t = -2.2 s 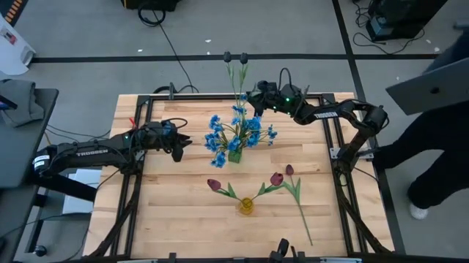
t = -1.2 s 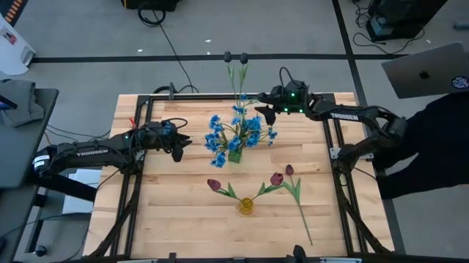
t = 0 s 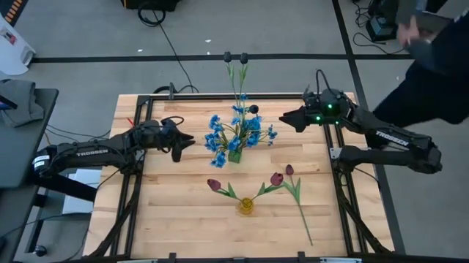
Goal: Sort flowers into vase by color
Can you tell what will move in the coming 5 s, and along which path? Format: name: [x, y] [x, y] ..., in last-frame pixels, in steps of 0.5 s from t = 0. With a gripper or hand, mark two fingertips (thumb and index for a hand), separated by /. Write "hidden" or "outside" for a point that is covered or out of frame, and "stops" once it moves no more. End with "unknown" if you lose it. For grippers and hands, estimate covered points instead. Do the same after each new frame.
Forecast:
purple tulip: [298, 199] [298, 199] [298, 199] [298, 199] [298, 199] [298, 199] [298, 199] [299, 198] [300, 195] [301, 177] [297, 144]
hand on the left: [413, 18]/[401, 26] [385, 2]/[377, 1] outside outside outside outside outside outside outside [314, 2]/[308, 9] [316, 3]/[310, 9]
robot's left gripper: [194, 137]/[196, 141] [187, 158]/[188, 161] [191, 152]/[192, 155] [191, 142]/[193, 145] stops
robot's right gripper: [279, 119]/[283, 115] [277, 133]/[280, 131] [291, 168]/[297, 166] [297, 186]/[308, 186] [293, 197]/[304, 197] [295, 197]/[305, 196] [292, 198]/[301, 196] [297, 197]/[302, 196] [299, 198]/[299, 198] [304, 181]/[304, 181] [298, 142]/[299, 142]

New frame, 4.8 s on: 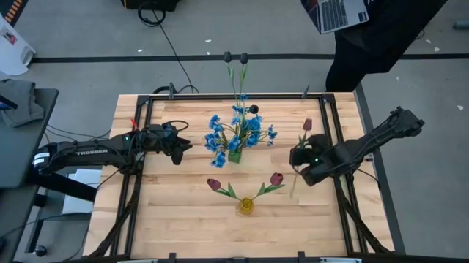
purple tulip: [301, 151] [290, 132] [273, 140] [267, 147] [267, 152] [271, 163] [264, 181] [261, 187] [265, 186] [259, 194] [257, 199]
hand on the left: [315, 3]/[309, 10] [317, 2]/[312, 8] [317, 1]/[314, 4] outside [315, 1]/[311, 4] [315, 1]/[311, 5] [314, 1]/[310, 5] [311, 1]/[310, 7] [312, 4]/[322, 16] [345, 3]/[351, 14] outside
hand on the right: outside outside outside outside outside outside outside outside outside [392, 18]/[371, 23] [415, 7]/[406, 19]
robot's right gripper: [301, 154]/[301, 154] [288, 136]/[288, 136] [271, 144]/[271, 144] [266, 152]/[266, 152] [263, 157]/[264, 157] [271, 167]/[271, 167] [262, 189]/[262, 189] [257, 188]/[257, 188] [263, 185]/[263, 185] [256, 194]/[257, 194] [252, 204]/[254, 198]

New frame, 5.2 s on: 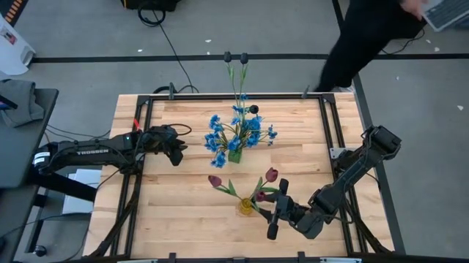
purple tulip: [256, 201] [261, 204] [259, 221] stops
purple tulip: [265, 185] [268, 188] [269, 192] [271, 193] [270, 190] [267, 188] stops
hand on the right: [426, 2]/[421, 18] [462, 43]/[464, 48] outside outside outside outside [397, 51]/[400, 59] [354, 35]/[357, 42] [299, 12]/[302, 17] [210, 5]/[213, 11] [148, 8]/[153, 14]
robot's left gripper: [185, 143]/[188, 147] [185, 143]/[188, 147] [186, 145]/[188, 149] [185, 146]/[187, 150] [190, 152]/[191, 156] [189, 141]/[190, 145] [176, 134]/[178, 138] [172, 133]/[175, 137] [173, 131]/[176, 135] [179, 130]/[181, 135] [185, 135]/[187, 140]
robot's right gripper: [251, 206]/[254, 197] [252, 215]/[255, 203] [256, 230]/[257, 219] [265, 233]/[266, 222] [276, 211]/[276, 200] [305, 143]/[306, 132] [318, 115]/[320, 103] [298, 128]/[296, 117] [307, 131]/[306, 121] [303, 138]/[303, 129] [304, 137]/[304, 128]

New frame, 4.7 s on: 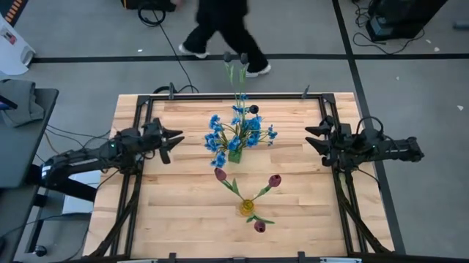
hand on the right: [172, 1]/[176, 7] [128, 14]/[133, 20] outside outside outside outside outside outside outside outside outside
robot's left gripper: [183, 132]/[184, 137] [185, 136]/[187, 141] [187, 143]/[188, 148] [188, 151]/[189, 155] stops
robot's right gripper: [305, 138]/[305, 129] [300, 140]/[300, 131] [292, 151]/[292, 143] stops

